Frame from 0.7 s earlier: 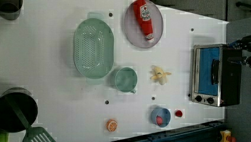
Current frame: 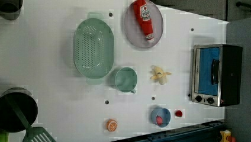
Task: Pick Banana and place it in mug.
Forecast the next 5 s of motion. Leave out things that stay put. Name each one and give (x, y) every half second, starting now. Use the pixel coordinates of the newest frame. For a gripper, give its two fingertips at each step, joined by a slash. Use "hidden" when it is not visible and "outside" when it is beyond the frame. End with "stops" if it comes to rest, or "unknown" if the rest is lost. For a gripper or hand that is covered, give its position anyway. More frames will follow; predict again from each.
yellow plush peeled banana: (160, 75) (160, 75) (160, 75) (159, 75) (157, 75) (170, 76) (197, 78) (200, 80) (156, 100) (135, 88) (135, 88)
black robot gripper: outside outside (170, 81)/(182, 86) (160, 78)/(169, 80) (155, 78)/(160, 78) (167, 78)/(172, 79) (193, 80)/(198, 81) (196, 82)/(201, 83) (152, 101)/(157, 102) (131, 90)/(136, 91) (131, 87)/(136, 90)

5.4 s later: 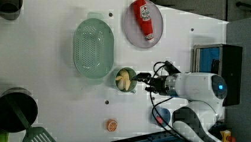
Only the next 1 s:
black robot gripper: (132, 79)/(145, 89) (160, 69)/(172, 82) (214, 63)/(225, 79)

